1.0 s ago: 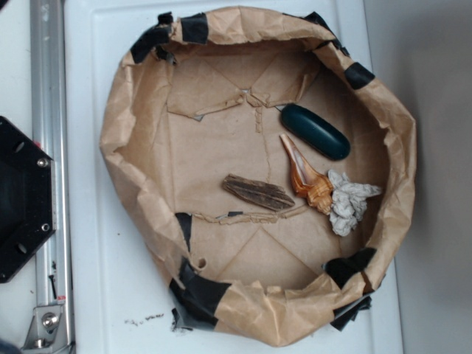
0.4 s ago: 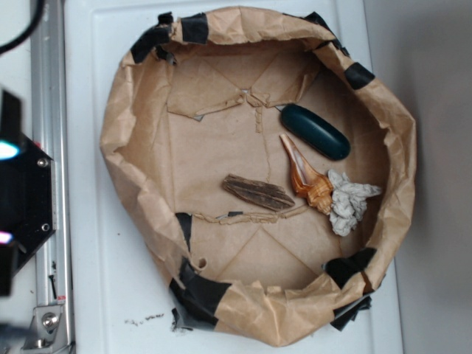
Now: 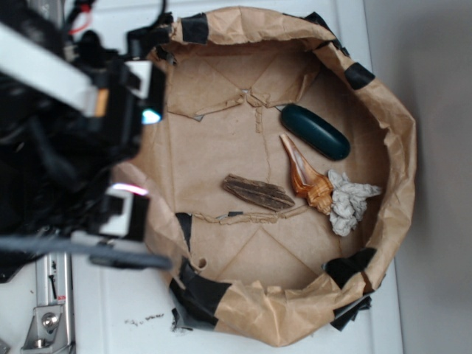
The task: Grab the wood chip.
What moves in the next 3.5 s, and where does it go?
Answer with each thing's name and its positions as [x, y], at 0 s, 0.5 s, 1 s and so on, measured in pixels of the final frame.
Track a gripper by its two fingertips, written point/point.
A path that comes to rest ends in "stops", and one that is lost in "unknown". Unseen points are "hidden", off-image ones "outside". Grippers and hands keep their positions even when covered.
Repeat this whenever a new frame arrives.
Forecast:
black robot gripper: [153, 121]/[137, 191] [212, 119]/[198, 177] [237, 145]/[214, 199] [246, 161]/[222, 211] [260, 168]/[240, 212] [257, 182]/[248, 203] [249, 181]/[240, 202] [237, 161]/[230, 183]

